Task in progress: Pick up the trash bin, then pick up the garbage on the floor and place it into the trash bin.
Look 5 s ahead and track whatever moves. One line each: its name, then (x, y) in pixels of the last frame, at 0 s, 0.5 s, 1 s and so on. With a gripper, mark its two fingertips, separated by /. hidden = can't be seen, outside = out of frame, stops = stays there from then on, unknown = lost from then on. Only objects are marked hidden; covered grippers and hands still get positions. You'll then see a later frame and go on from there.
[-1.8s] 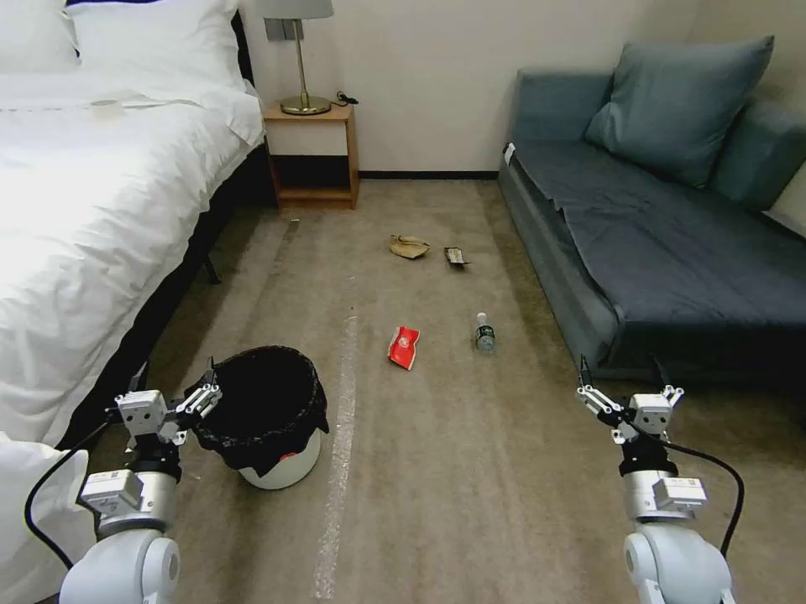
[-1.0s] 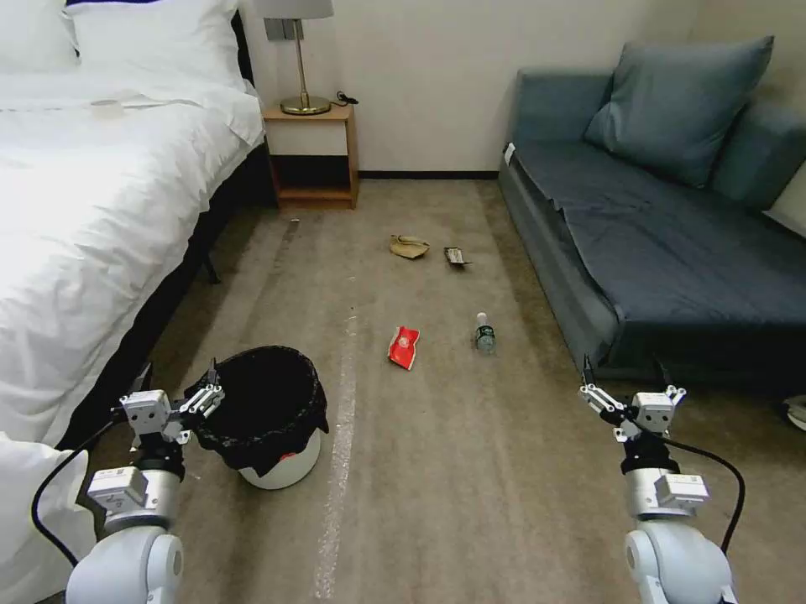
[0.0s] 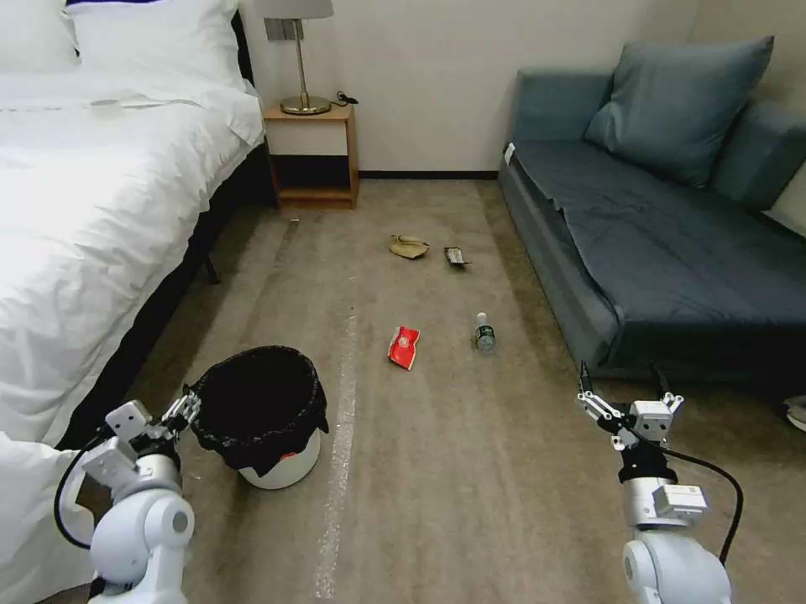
trash bin with black liner: (261, 415) (261, 415) (261, 415) (260, 415) (259, 416) (260, 417) (249, 407) (237, 389) stops
robot's left gripper: (139, 419)/(189, 388) (174, 422)/(216, 390) (181, 432)/(222, 398) (188, 442)/(225, 408) (200, 433)/(216, 419) (205, 429)/(206, 428) (187, 421)/(189, 419) (174, 392)/(176, 391) (164, 390)/(166, 389) (172, 388)/(174, 387) (163, 395)/(165, 394)
robot's right gripper: (652, 366)/(584, 365) (647, 372)/(580, 371) (640, 375)/(574, 375) (625, 375)/(560, 376) (625, 379)/(560, 380) (626, 376)/(560, 377) (630, 371)/(565, 372) (622, 371)/(558, 372) stops

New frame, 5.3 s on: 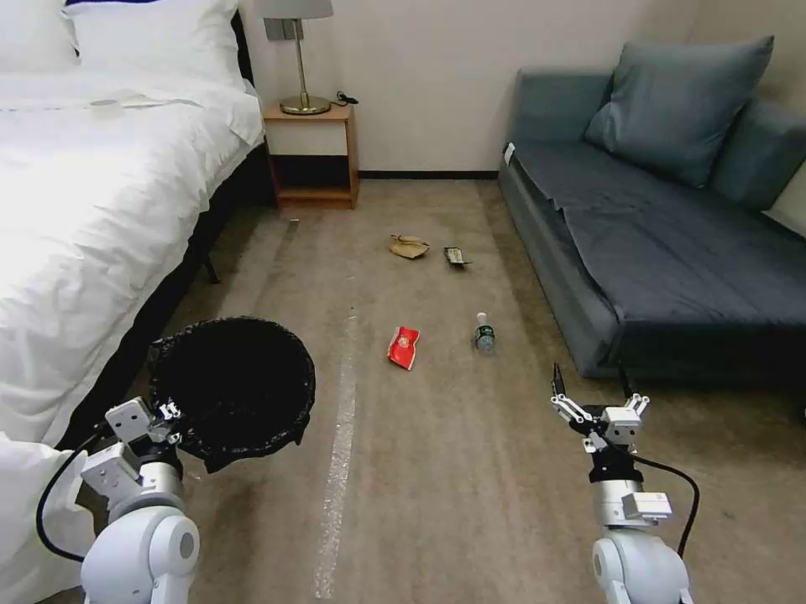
trash bin with black liner: (233, 390) (229, 391) (231, 392) (233, 393) (233, 393) (233, 394) (233, 395) (238, 398) (259, 401) (272, 405) (279, 399)
plastic water bottle with green label: (485, 333) (487, 347) (490, 361) (494, 376) (501, 397) (507, 418) (515, 443) (516, 449) stops
red and white paper bag: (403, 347) (403, 361) (403, 376) (403, 392) (405, 415) (406, 438) (408, 464) (409, 472) stops
robot's left gripper: (162, 396)/(164, 395) (159, 398)/(161, 397) (161, 397)/(163, 396) (163, 398)/(165, 397) (163, 399)/(165, 398) (163, 399)/(165, 398) (163, 401)/(166, 400) (172, 403)/(174, 402) (199, 401)/(201, 401) (213, 401)/(214, 400) (218, 397)/(220, 396)
robot's right gripper: (621, 366)/(557, 366) (621, 368)/(557, 368) (621, 367)/(557, 368) (621, 366)/(558, 368) (621, 366)/(557, 367) (621, 367)/(558, 368) (618, 370)/(556, 373) (602, 363)/(543, 368) (577, 363)/(531, 362) (550, 405)/(511, 403) (530, 438)/(494, 438)

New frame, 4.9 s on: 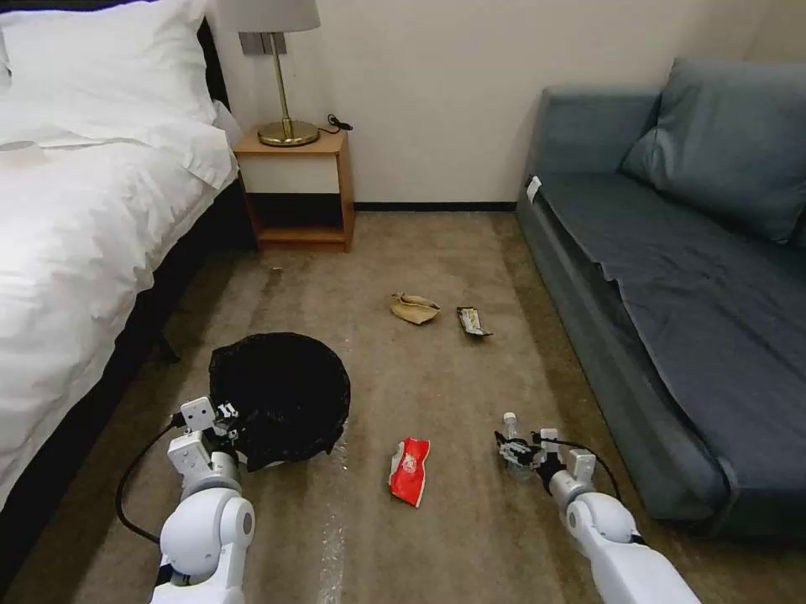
trash bin with black liner: (278, 399) (280, 401) (281, 397) (283, 396) (295, 396) (308, 396) (318, 397) (321, 398) (317, 397) (310, 394) (307, 395)
plastic water bottle with green label: (516, 449) (516, 449) (517, 447) (506, 440) (443, 410) (380, 381) (329, 361) (324, 377) (316, 409) (311, 412) (309, 412)
robot's left gripper: (219, 397)/(221, 396) (219, 399)/(221, 398) (219, 395)/(221, 394) (219, 394)/(221, 393) (231, 396)/(232, 396) (250, 389)/(252, 388) (260, 390)/(262, 389) (263, 390)/(265, 389) (259, 390)/(261, 389) (250, 387)/(252, 386) (247, 393)/(249, 392)
robot's right gripper: (532, 435)/(496, 435) (532, 442)/(497, 441) (530, 449)/(499, 449) (523, 446)/(511, 446) (516, 382)/(506, 383) (395, 343)/(383, 347) (327, 367)/(316, 373) (339, 364)/(308, 383) (393, 329)/(346, 344) (463, 397)/(420, 401) (413, 449)/(373, 455)

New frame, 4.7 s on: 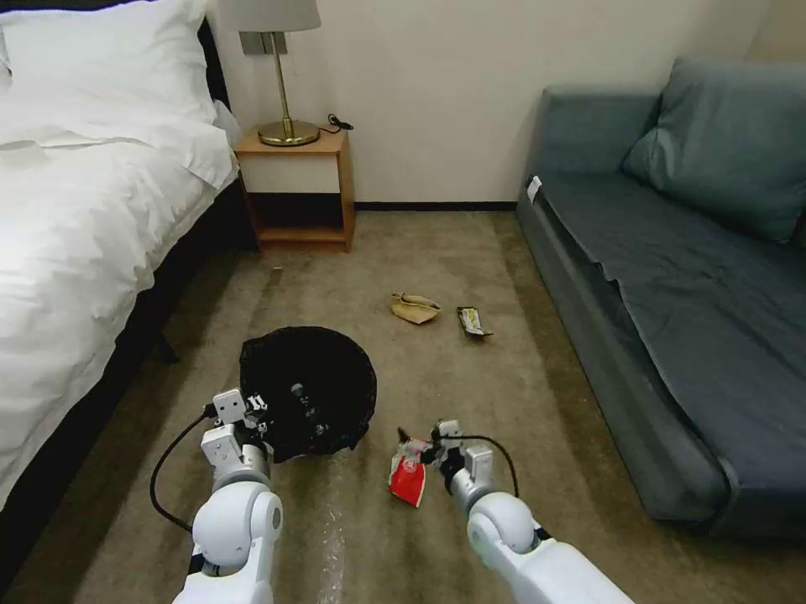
trash bin with black liner: (307, 393) (306, 396) (306, 398) (306, 400) (305, 399) (307, 396) (313, 395) (320, 396) (327, 396) (324, 395) (321, 394)
plastic water bottle with green label: (310, 410) (309, 414) (308, 417) (307, 419) (306, 418) (309, 415) (316, 415) (323, 416) (330, 417) hidden hidden
red and white paper bag: (409, 472) (409, 472) (409, 471) (408, 470) (409, 468) (421, 438) (397, 409) (363, 383) (329, 356) (322, 373) (314, 391)
robot's left gripper: (247, 389)/(249, 388) (247, 394)/(249, 393) (249, 395)/(251, 394) (246, 396)/(248, 395) (245, 395)/(247, 395) (247, 392)/(248, 391) (252, 394)/(253, 394) (256, 389)/(258, 388) (269, 389)/(271, 389) stops
robot's right gripper: (438, 425)/(397, 433) (401, 460)/(361, 467) (410, 463)/(371, 471) (415, 460)/(391, 466) (409, 457)/(404, 458) (420, 438)/(420, 438) (424, 318)/(423, 318) (347, 324)/(347, 324) (331, 353)/(331, 353) (338, 356)/(314, 363) (349, 366)/(302, 383)

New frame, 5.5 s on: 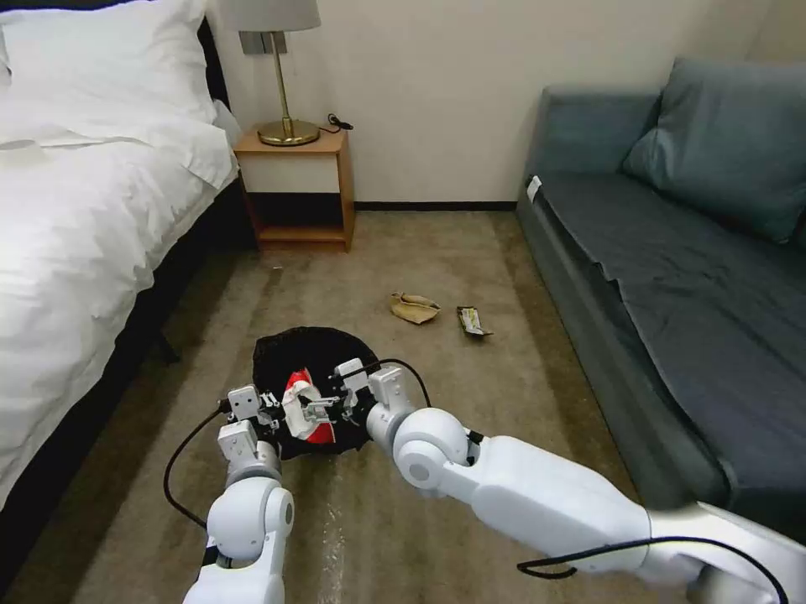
red and white paper bag: (307, 408) (295, 398) (290, 394) (301, 391) (292, 395) stops
robot's right gripper: (348, 376)/(301, 395) (349, 348)/(303, 371) (481, 278)/(432, 287) (601, 312)/(546, 313) (581, 344)/(528, 344) (581, 352)/(529, 350) (584, 357)/(532, 353) (590, 359)/(537, 356) (593, 364)/(541, 361) (594, 369)/(542, 366) (594, 372)/(542, 369)

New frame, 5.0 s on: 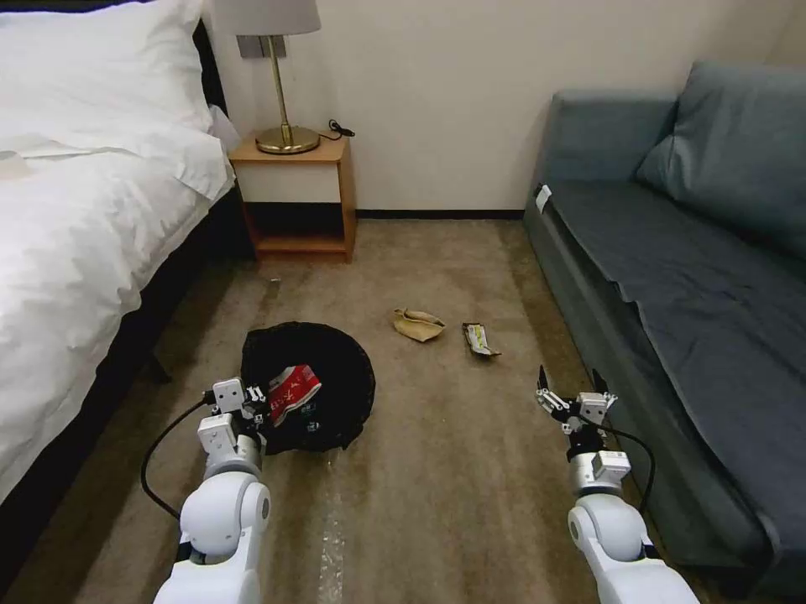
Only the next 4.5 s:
trash bin with black liner: (307, 388) (306, 387) (305, 386) (302, 385) (301, 384) (301, 384) (301, 385) (300, 387) (294, 390) (288, 393)
plastic water bottle with green label: (306, 409) (304, 408) (303, 407) (300, 406) (300, 406) (300, 407) (300, 407) (299, 408) (294, 411) (288, 414)
red and white paper bag: (292, 393) (291, 393) (289, 392) (287, 391) (286, 390) (286, 390) (287, 391) (286, 392) (281, 395) (276, 399)
robot's left gripper: (248, 378)/(250, 377) (247, 378)/(248, 377) (245, 377)/(246, 377) (240, 376)/(242, 376) (239, 376)/(241, 376) (238, 376)/(240, 376) (241, 377)/(243, 376) (239, 378)/(241, 377) (239, 384)/(241, 383) (231, 385)/(233, 384)
robot's right gripper: (594, 372)/(542, 369) (595, 373)/(543, 369) (588, 372)/(536, 371) (581, 370)/(530, 370) (578, 371)/(528, 372) (568, 368)/(517, 373) (531, 348)/(486, 365) (501, 374)/(466, 396) (483, 392)/(453, 412) (508, 397)/(477, 415)

